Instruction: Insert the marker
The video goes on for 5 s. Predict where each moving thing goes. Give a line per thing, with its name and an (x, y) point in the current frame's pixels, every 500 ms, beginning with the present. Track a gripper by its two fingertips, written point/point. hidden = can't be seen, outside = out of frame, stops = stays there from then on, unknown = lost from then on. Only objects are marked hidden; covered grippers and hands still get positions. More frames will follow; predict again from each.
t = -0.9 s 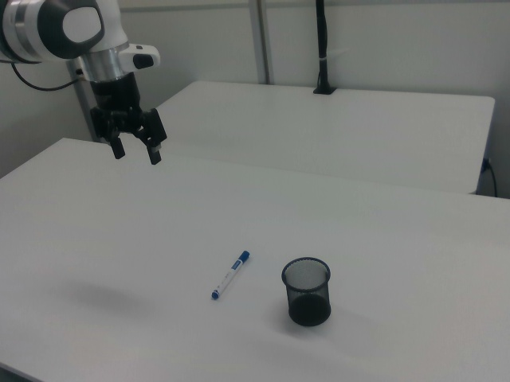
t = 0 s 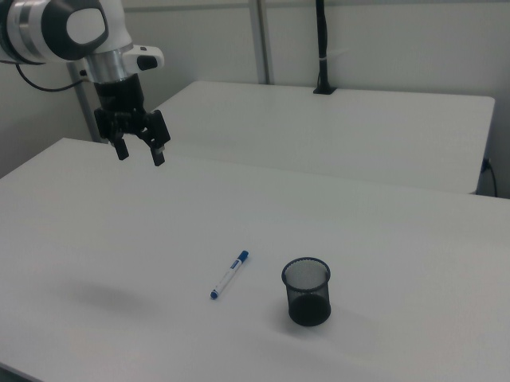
blue and white marker: (230, 275) (230, 275) (230, 275) (230, 275) (230, 274) (241, 269) (275, 258) (309, 247) (317, 254) (315, 267) (312, 280)
gripper: (160, 163)/(127, 158) (219, 178)/(188, 169) (250, 223)/(222, 215) (252, 255)/(231, 250) (246, 263)/(238, 261) (258, 247)/(252, 246) (300, 203)/(295, 201) (331, 208)/(324, 206) (337, 227)/(330, 224) (326, 227)/(300, 217) (253, 188)/(219, 184)

